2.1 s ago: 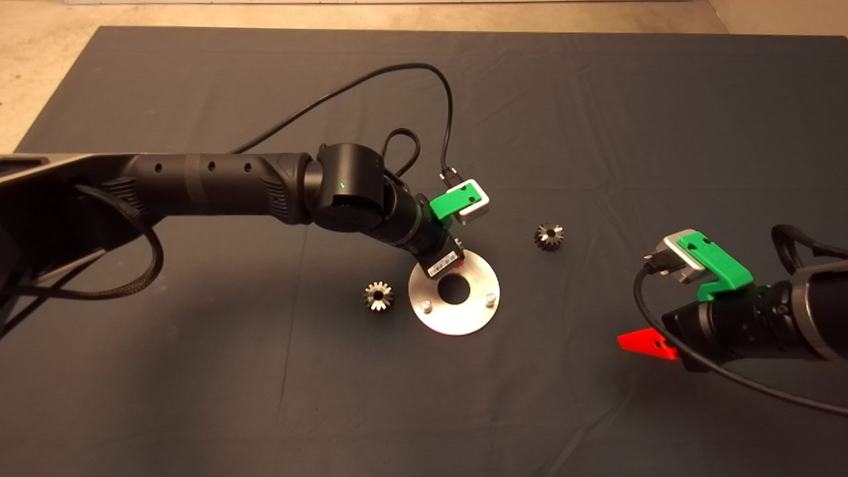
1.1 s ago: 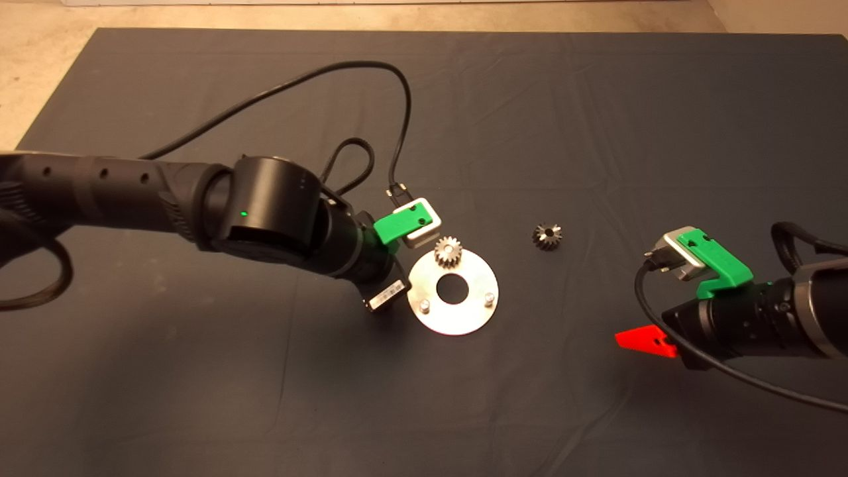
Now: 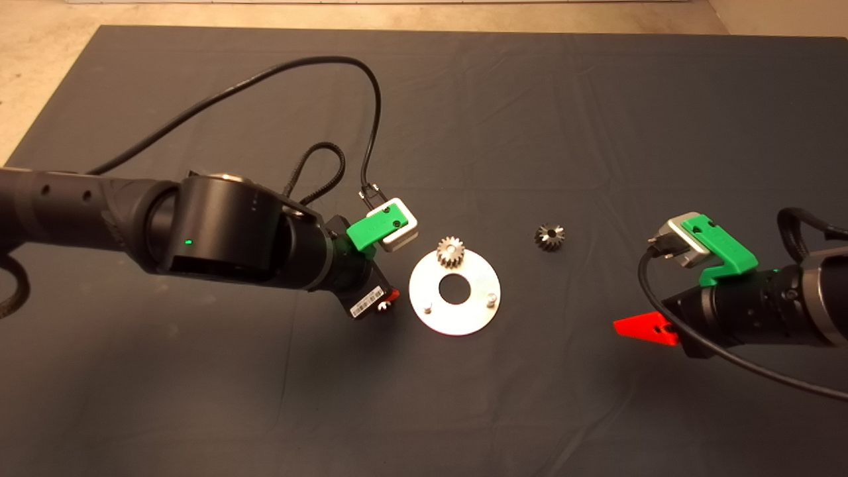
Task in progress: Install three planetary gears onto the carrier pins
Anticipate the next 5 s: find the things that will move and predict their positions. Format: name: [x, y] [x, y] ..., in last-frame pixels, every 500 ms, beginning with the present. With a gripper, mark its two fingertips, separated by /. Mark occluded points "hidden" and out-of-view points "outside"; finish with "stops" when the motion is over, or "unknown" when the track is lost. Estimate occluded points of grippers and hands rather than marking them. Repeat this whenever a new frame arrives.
robot's left gripper: [372, 261]/[391, 289] [372, 268]/[394, 299] [372, 269]/[393, 299] [379, 286]/[398, 316] [374, 281]/[393, 310] [372, 278]/[390, 307] [372, 283]/[390, 312] [371, 290]/[389, 319] [372, 290]/[388, 317] stops

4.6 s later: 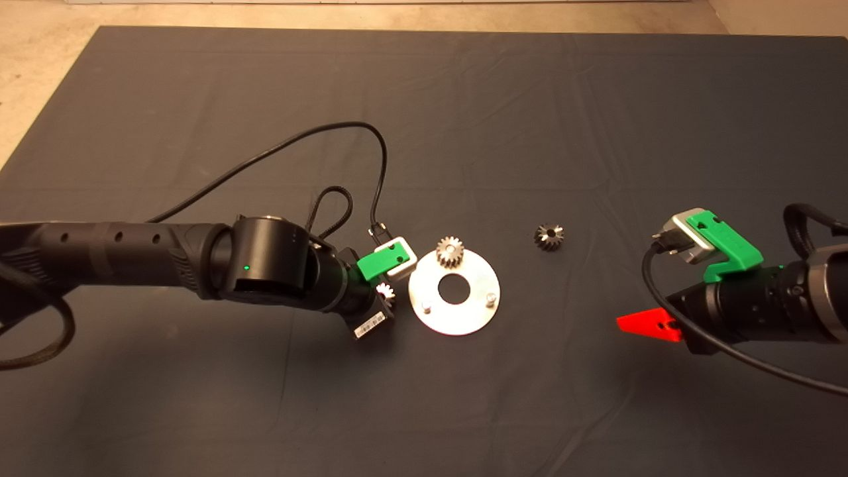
silver planetary gear: [380, 297] [382, 297] [384, 298] [385, 297] [386, 296] [388, 295] [407, 300] [414, 296] [416, 293] [420, 294] [423, 295]
robot's left gripper: [375, 291]/[388, 313] [377, 292]/[389, 310] [379, 293]/[389, 309] [379, 295]/[387, 308] [379, 308]/[386, 320] [382, 295]/[389, 308] [405, 298]/[413, 311] [411, 297]/[418, 310] [414, 292]/[422, 305] stops

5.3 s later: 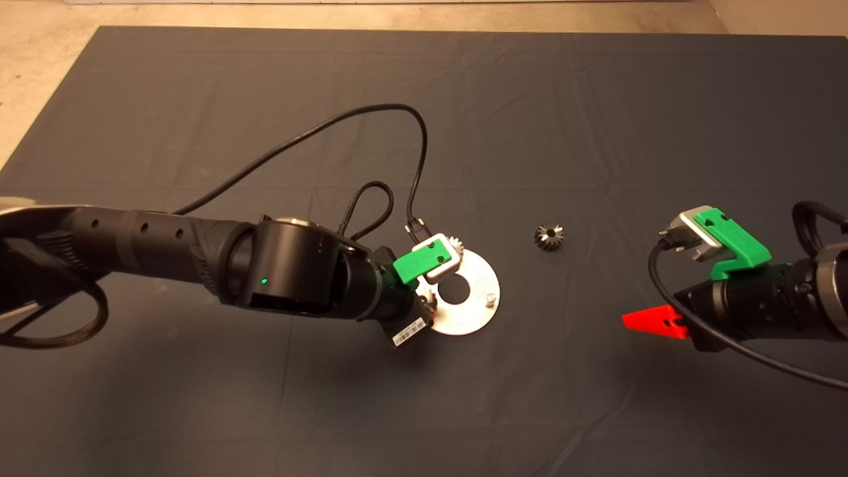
silver planetary gear: [424, 294] [425, 294] [425, 294] [427, 297] [430, 302] [431, 304] stops
robot's left gripper: [418, 297]/[426, 308] [420, 297]/[428, 308] [422, 297]/[429, 308] [423, 299]/[430, 310] [427, 302]/[435, 313] [428, 302]/[435, 313] [426, 300]/[437, 316] [426, 297]/[442, 321] [382, 305]/[401, 333] [258, 321]/[286, 342] [244, 334]/[278, 355]
robot's right gripper: [629, 315]/[672, 299] [631, 315]/[674, 299] [631, 315]/[674, 299] [632, 314]/[675, 299] [632, 314]/[675, 299] [632, 314]/[675, 299] [633, 314]/[676, 299] [633, 314]/[676, 299] [634, 312]/[678, 297] [628, 299]/[671, 286] [597, 281]/[636, 268]

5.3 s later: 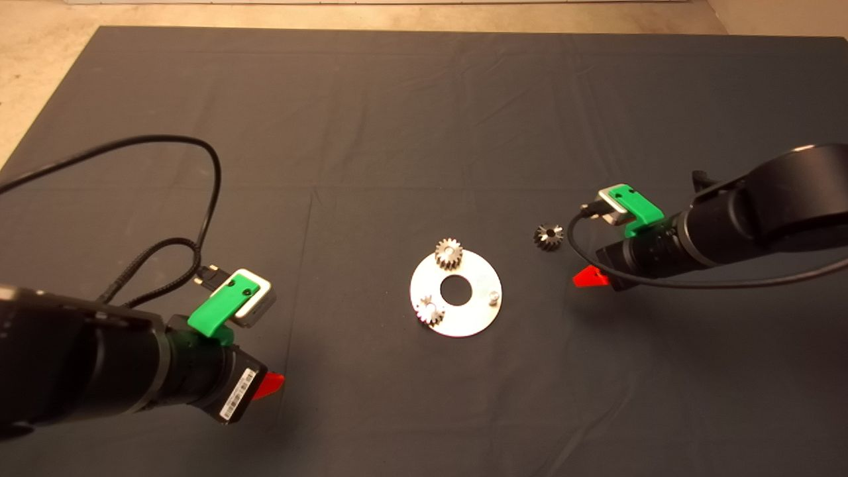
robot's right gripper: [579, 275]/[617, 262] [567, 256]/[604, 244] [544, 257]/[580, 246] [545, 249]/[581, 238] [543, 243]/[578, 234] [542, 246]/[578, 237] [534, 250]/[567, 241] [530, 249]/[564, 241] [526, 250]/[559, 240] [527, 237]/[560, 225] [528, 232]/[560, 221]

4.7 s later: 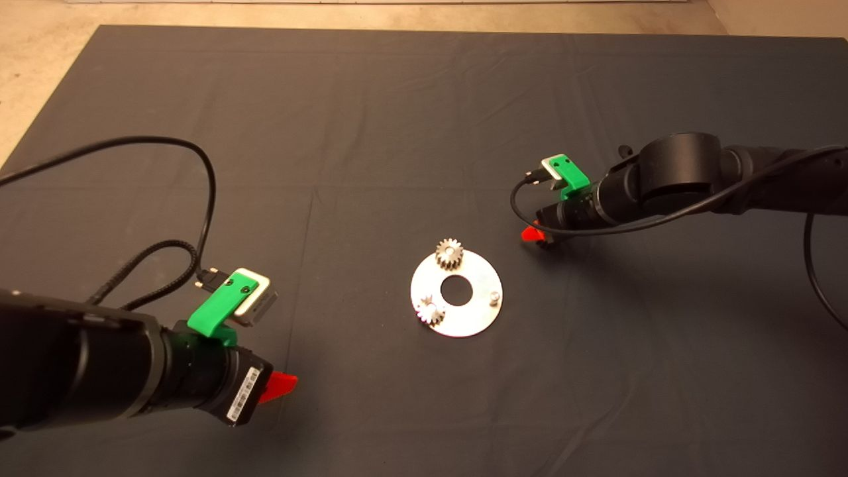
robot's right gripper: [527, 232]/[561, 220] [530, 232]/[561, 221] [533, 232]/[562, 221] [538, 232]/[563, 222] [540, 233]/[563, 223] [542, 233]/[563, 224] [543, 234]/[562, 227] [547, 239]/[566, 231] [552, 245]/[569, 237] [554, 255]/[570, 248] [559, 264]/[575, 257]

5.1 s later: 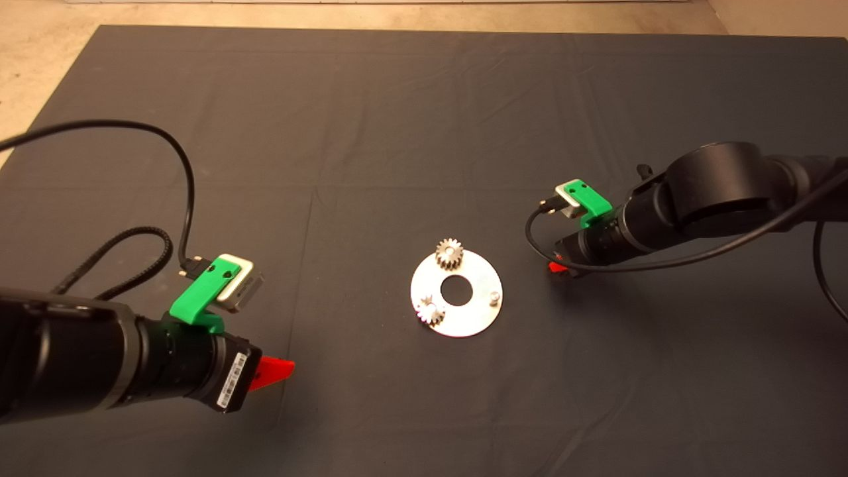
silver planetary gear: [560, 262] [550, 281] [535, 298] [518, 297] [514, 290] [503, 304] [494, 295] [492, 294] [493, 296] stops
robot's right gripper: [556, 262]/[573, 255] [549, 283]/[566, 273] [530, 297]/[546, 285] [513, 302]/[530, 289] [510, 289]/[527, 277] [501, 304]/[517, 292] [484, 298]/[500, 285] stops

